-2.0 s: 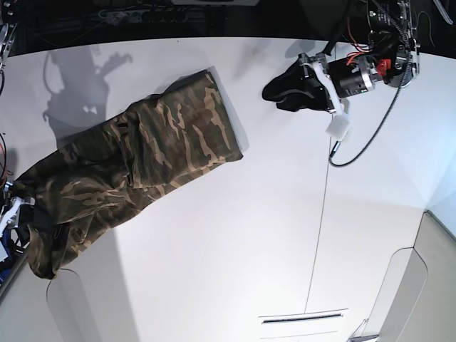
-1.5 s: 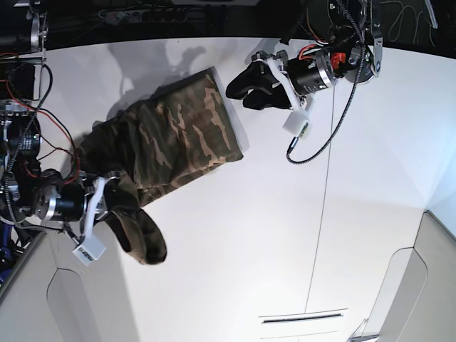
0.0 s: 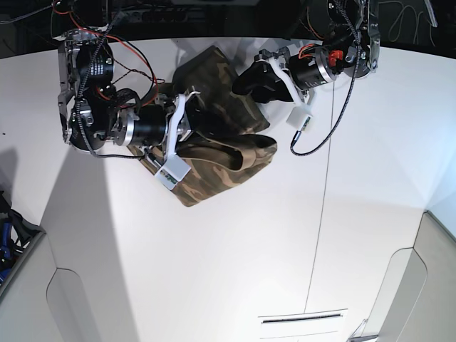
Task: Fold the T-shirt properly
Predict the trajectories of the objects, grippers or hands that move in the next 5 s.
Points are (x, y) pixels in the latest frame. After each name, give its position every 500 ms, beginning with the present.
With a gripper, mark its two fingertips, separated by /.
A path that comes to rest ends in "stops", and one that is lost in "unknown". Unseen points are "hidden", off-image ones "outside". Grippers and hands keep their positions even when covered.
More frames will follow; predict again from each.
camouflage T-shirt: (202, 130) (204, 129) (204, 129) (204, 129) (204, 129) (204, 129) (204, 129) (209, 130) (209, 140) (228, 138) (232, 137)
robot's left gripper: (251, 100)/(234, 90) (253, 100)/(235, 90) (281, 112)/(263, 102) (279, 106)/(262, 96) (281, 106)/(263, 95) (242, 93)/(235, 84) (186, 67)/(184, 65) (214, 84)/(212, 82) (256, 154)/(254, 153) (260, 190)/(258, 189) (279, 193)/(277, 192)
robot's right gripper: (218, 132)/(217, 134) (258, 91)/(244, 114) (224, 153)/(221, 157) (187, 149)/(187, 149) (245, 87)/(245, 88) (191, 200)/(191, 200) (183, 236)/(183, 236) (218, 196)/(218, 196) (185, 178)/(185, 178) (196, 138)/(196, 138) (171, 161)/(171, 161)

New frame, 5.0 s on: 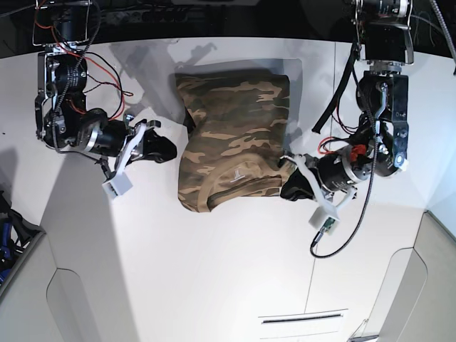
robot's left gripper: (279, 197)/(277, 196) (273, 161)/(271, 159) (271, 144)/(269, 143) (266, 155)/(265, 154) (261, 114)/(259, 112) (262, 101)/(260, 100) (260, 112)/(258, 110) (286, 92)/(285, 91) (333, 10)/(331, 8) outside outside
robot's right gripper: (173, 157)/(173, 157) (220, 175)/(220, 175) (224, 146)/(223, 146) (230, 153)/(230, 153) (236, 128)/(236, 129) (229, 112)/(229, 112) (231, 117)/(231, 117) (212, 91)/(212, 91) outside outside outside

